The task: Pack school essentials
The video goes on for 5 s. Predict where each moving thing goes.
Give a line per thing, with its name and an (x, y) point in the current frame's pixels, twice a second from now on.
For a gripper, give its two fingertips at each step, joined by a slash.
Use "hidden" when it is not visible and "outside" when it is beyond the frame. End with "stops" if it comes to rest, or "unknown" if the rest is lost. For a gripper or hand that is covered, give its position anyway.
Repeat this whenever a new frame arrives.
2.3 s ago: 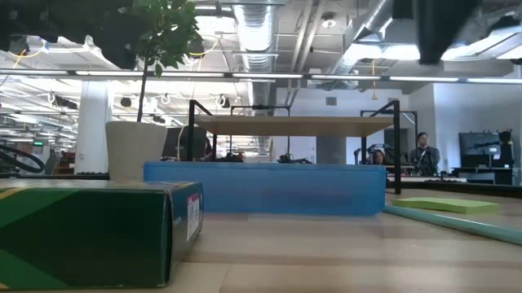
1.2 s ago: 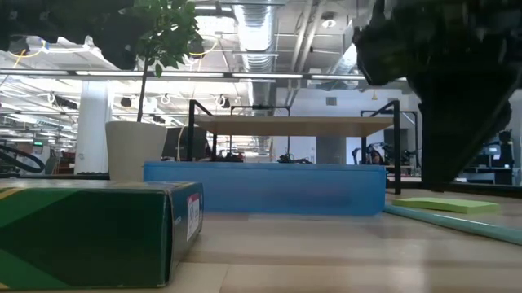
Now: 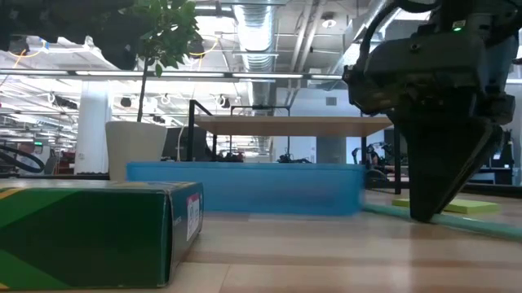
teal pencil: (448, 221) (461, 159) (335, 103) (269, 125) (252, 162) hidden hidden hidden hidden hidden hidden
translucent blue pencil case: (245, 188) (225, 188) (221, 188) (221, 188) (229, 189) stops
robot's right gripper: (433, 220)/(440, 221) (466, 161)/(467, 161) (310, 80)/(311, 81) (251, 106)/(252, 107) (253, 164)/(254, 164) (250, 159)/(253, 158) (288, 100)/(291, 100) (351, 66)/(350, 68) (420, 126)/(424, 129) (426, 184)/(442, 179) (432, 203)/(449, 198)

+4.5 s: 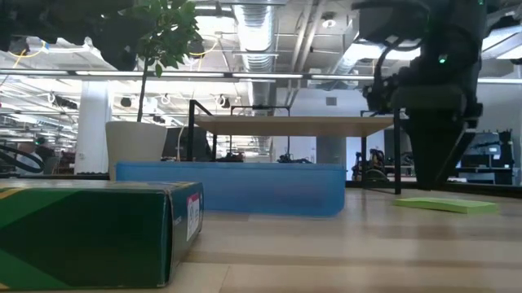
green sticky note pad: (446, 205) (446, 205) (447, 203) (447, 203) (444, 205) (443, 205) (439, 205) (435, 203) (420, 194) (392, 164) (333, 105)
robot's right gripper: (426, 184)/(442, 179) (432, 203)/(449, 198) (437, 211)/(455, 206) (428, 196)/(442, 195) (437, 188)/(432, 185) (491, 189)/(445, 175) (491, 221)/(442, 199) (453, 207)/(446, 204) (434, 192)/(433, 192) (405, 146)/(405, 146) (341, 81)/(341, 81)

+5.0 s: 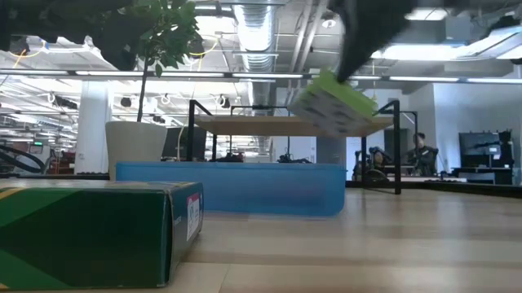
green sticky note pad: (333, 105) (300, 95) (279, 100) (296, 157) (282, 194) stops
green and yellow crayon box: (77, 233) (77, 233) (77, 233) (77, 233) (77, 233) (77, 233) (77, 233) (77, 233) (77, 233) (73, 240) (92, 219)
robot's left gripper: (152, 22)/(133, 2) (152, 23)/(134, 3) (154, 25)/(137, 5) (154, 26)/(136, 7) (153, 27)/(136, 7) (143, 24)/(121, 2) (132, 16)/outside (134, 21)/outside (135, 22)/outside (136, 27)/(112, 4) (136, 28)/(112, 5)
robot's right gripper: (341, 81)/(341, 81) (277, 55)/(277, 55) (282, 72)/(282, 72) (297, 123)/(297, 123) (278, 127)/(281, 127) (252, 91)/(255, 97) outside outside/(115, 89) (23, 124)/(125, 163) (57, 205)/(146, 200) (92, 161)/(161, 178)

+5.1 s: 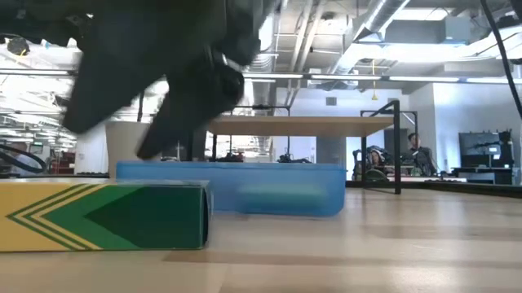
green and yellow crayon box: (96, 215) (96, 215) (104, 214) (112, 210) (136, 160) (160, 110) (199, 94) (238, 115) (256, 153) (263, 177) (263, 177)
robot's left gripper: (136, 28)/(112, 5) (136, 28)/(112, 6) (136, 29)/(112, 7) (136, 33)/(112, 11) (135, 34)/(112, 12) (134, 38)/(111, 16) stops
robot's right gripper: (69, 122)/(146, 155) (94, 121)/(157, 140) (106, 196)/(164, 185) (127, 235)/(169, 212) (108, 142)/(150, 152) (167, 77)/(194, 89) (204, 88)/(222, 97) (252, 129)/(271, 137) (256, 149)/(276, 155) (268, 151)/(287, 157) (265, 76)/(284, 85)

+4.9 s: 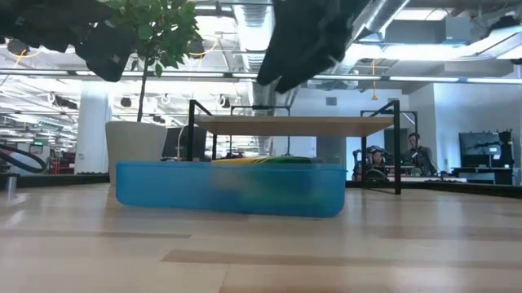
yellow highlighter: hidden hidden hidden hidden hidden hidden (50, 102) (153, 109) (197, 148) (196, 170) (195, 191)
robot's left gripper: (135, 38)/(112, 17) (120, 38)/(91, 13) (24, 63)/outside outside outside outside (40, 104)/(39, 104) (153, 112)/(153, 112) (197, 152)/(196, 152) (208, 148)/(191, 145) (202, 32)/(183, 20)
robot's right gripper: (256, 80)/(277, 91) (291, 51)/(303, 71) (290, 46)/(299, 64) (287, 40)/(295, 58) (287, 41)/(295, 58) (286, 43)/(294, 59) (286, 43)/(294, 59) (280, 49)/(289, 62) stops

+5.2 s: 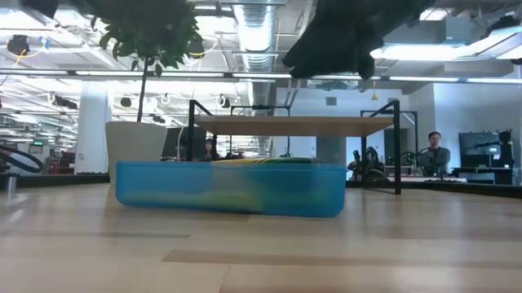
translucent blue pencil case: (231, 189) (231, 189) (231, 189) (231, 189) (231, 189) (231, 189) (231, 189) (231, 189) (235, 189) (245, 189) (257, 190)
green sticky note pad: (282, 194) (282, 194) (282, 194) (282, 194) (282, 194) (282, 194) (282, 194) (282, 194) (286, 195) (302, 196) (320, 197)
green and yellow crayon box: (263, 177) (263, 177) (263, 177) (263, 177) (263, 177) (263, 177) (263, 177) (263, 177) (268, 177) (280, 177) (293, 177)
yellow highlighter: (194, 199) (194, 199) (194, 199) (194, 199) (194, 199) (194, 199) (194, 199) (194, 199) (197, 200) (207, 202) (220, 204)
robot's left gripper: (187, 10)/outside (183, 60)/(172, 48) (180, 91)/(172, 81) (178, 117)/(174, 109) (173, 136)/(173, 130) (169, 147)/(170, 140) (178, 153)/(179, 144) (177, 185)/(182, 180) (198, 190)/(204, 186) (197, 188)/(202, 184) (196, 166)/(199, 159)
robot's right gripper: (282, 56)/(291, 69) (292, 95)/(302, 103) (314, 116)/(323, 123) (323, 127)/(333, 136) (321, 143)/(332, 152) (317, 149)/(328, 159) (328, 163)/(340, 173) (351, 181)/(363, 187) (345, 195)/(357, 199) (335, 172)/(345, 178) (333, 170)/(343, 175)

